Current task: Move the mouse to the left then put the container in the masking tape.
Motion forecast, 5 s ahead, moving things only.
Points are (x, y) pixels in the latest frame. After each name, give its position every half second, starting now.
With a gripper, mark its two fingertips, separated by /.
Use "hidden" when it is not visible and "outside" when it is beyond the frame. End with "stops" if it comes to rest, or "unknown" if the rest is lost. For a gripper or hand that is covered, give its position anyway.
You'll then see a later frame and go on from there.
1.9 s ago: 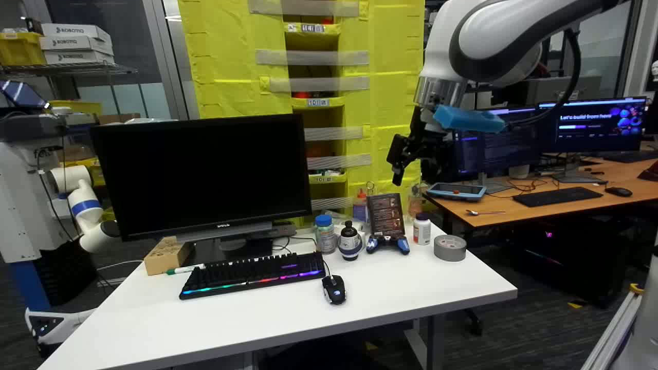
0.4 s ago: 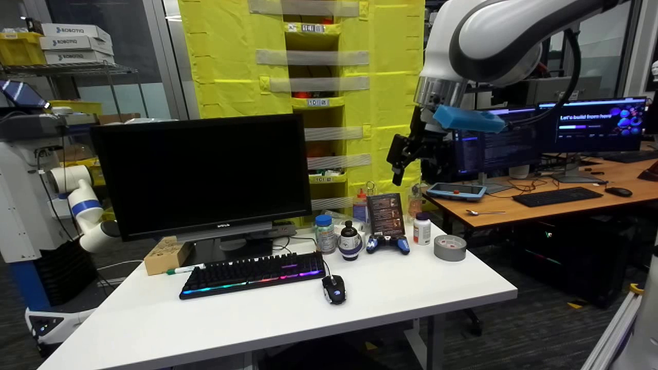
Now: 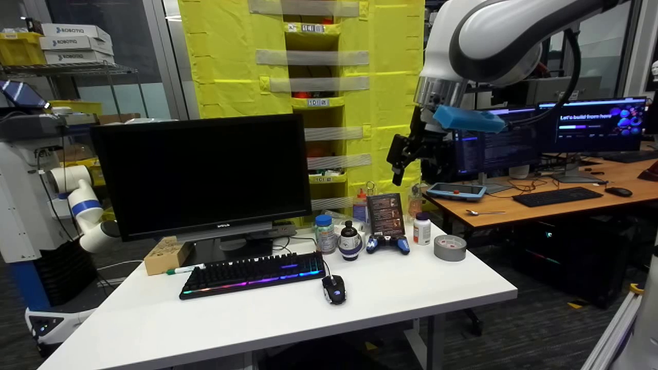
black two-finger gripper: (397, 185)/(430, 183) (394, 184)/(428, 182) (390, 169)/(423, 164) (363, 159)/(393, 151) (338, 166)/(367, 153) (314, 179)/(344, 163) (292, 175)/(326, 166) (273, 190)/(310, 183) (267, 197)/(305, 190) (267, 199)/(306, 192) (288, 225)/(323, 217)

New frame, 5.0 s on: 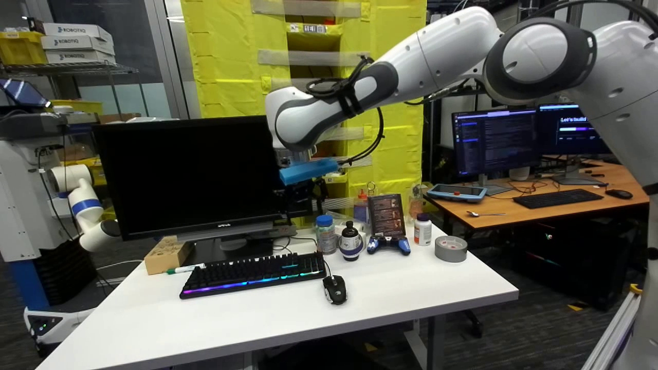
black two-finger gripper: (288, 225)/(323, 217) (302, 241)/(335, 231) (306, 260)/(342, 252) (321, 291)/(355, 281) (329, 313)/(363, 302) (316, 307)/(351, 297) (303, 301)/(339, 292) (306, 297)/(341, 288) (310, 293)/(344, 284) (313, 292)/(347, 282) (323, 299)/(354, 290)

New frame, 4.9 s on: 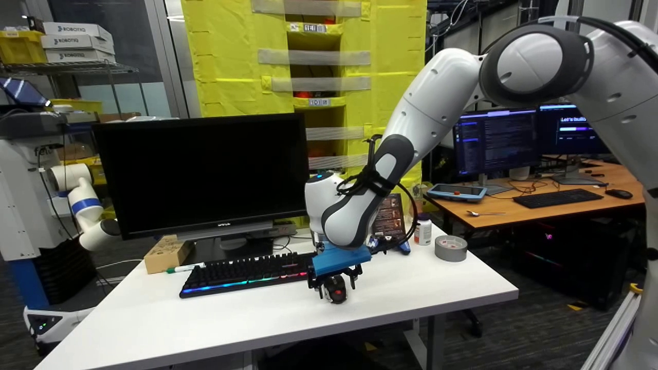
black computer mouse: (334, 289) (341, 287) (330, 291) (318, 296) (305, 301) stops
black two-finger gripper: (321, 299)/(354, 289) (330, 299)/(355, 292) (319, 300)/(343, 292) (307, 300)/(330, 293) (294, 301)/(317, 293) (285, 296)/(308, 287) (278, 296)/(303, 285) (275, 296)/(306, 283) (278, 286)/(311, 274) (289, 260)/(321, 252) (301, 240)/(333, 234)

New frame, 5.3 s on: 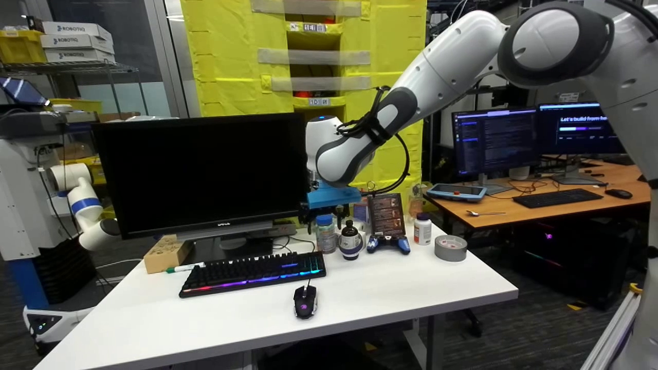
black two-finger gripper: (309, 234)/(340, 229) (321, 240)/(353, 236) (343, 243)/(375, 239) (359, 246)/(392, 244) (363, 244)/(396, 242) (367, 241)/(400, 239) (370, 238)/(403, 236) (381, 236)/(413, 234) (392, 230)/(424, 229) (406, 226)/(437, 224) (413, 225)/(444, 223)

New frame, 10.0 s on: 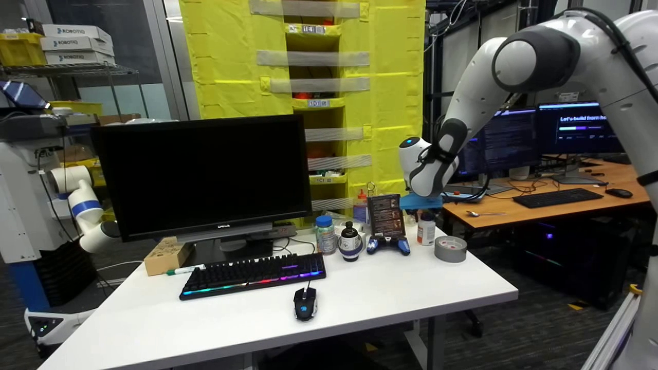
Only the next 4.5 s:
white pill bottle with purple cap: (427, 228) (425, 229) (429, 222) (437, 213) (446, 212) (450, 216) (449, 220) (447, 224) (449, 225) (451, 228)
black two-finger gripper: (416, 225)/(437, 225) (415, 225)/(435, 226) (418, 219)/(439, 219) (428, 210)/(448, 210) (436, 210)/(456, 208) (439, 214)/(460, 212) (438, 218)/(459, 215) (436, 222)/(458, 218) stops

